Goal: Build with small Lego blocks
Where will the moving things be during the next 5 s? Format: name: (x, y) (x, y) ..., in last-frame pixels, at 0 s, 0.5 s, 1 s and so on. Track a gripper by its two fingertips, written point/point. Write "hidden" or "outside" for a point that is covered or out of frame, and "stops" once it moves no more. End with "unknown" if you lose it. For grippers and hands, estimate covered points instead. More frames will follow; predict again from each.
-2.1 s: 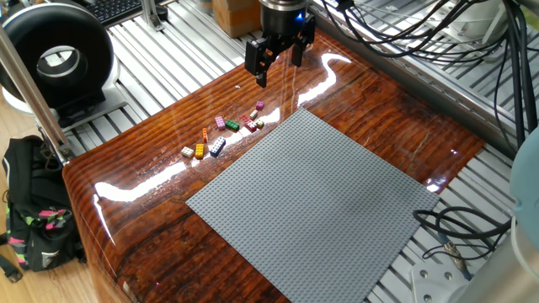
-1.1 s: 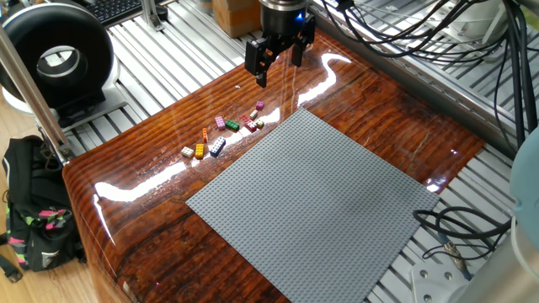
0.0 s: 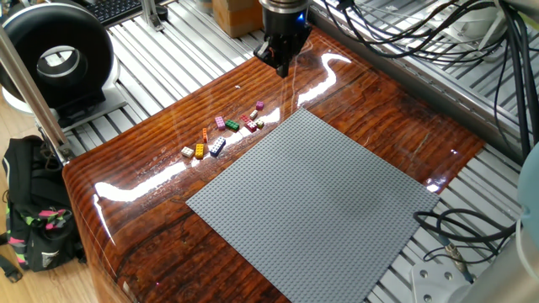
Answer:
gripper: (280, 77)/(281, 76) (277, 79)/(278, 79) (265, 84)/(266, 84) (258, 99)/(259, 98) (251, 105)/(252, 104) (255, 111)/(256, 110) (262, 112)/(262, 112) (272, 118)/(273, 117) (248, 109)/(262, 100) (237, 107)/(257, 96) (240, 106)/(253, 98)

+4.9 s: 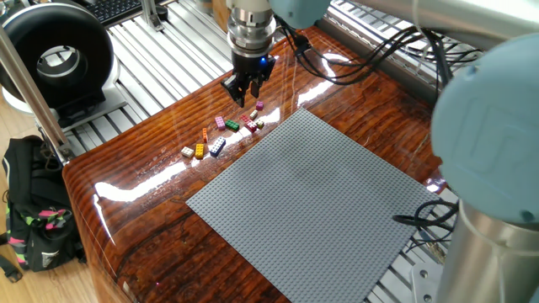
gripper: (239, 106)/(253, 97) (240, 108)/(253, 101) (237, 115)/(250, 108) (238, 122)/(252, 115) stops

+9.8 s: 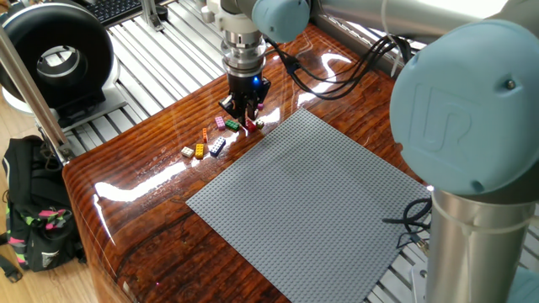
red Lego brick: (249, 124) (250, 123) (251, 122) (256, 123) (259, 123) (267, 132) (275, 141) (275, 141) (272, 143) stops
gripper: (242, 126)/(251, 121) (243, 125)/(251, 121) (248, 122)/(249, 122) (248, 121)/(248, 120) (258, 125)/(259, 125) (269, 140)/(270, 139) (268, 140)/(269, 139) (265, 141)/(266, 140) (265, 143)/(266, 143) stops

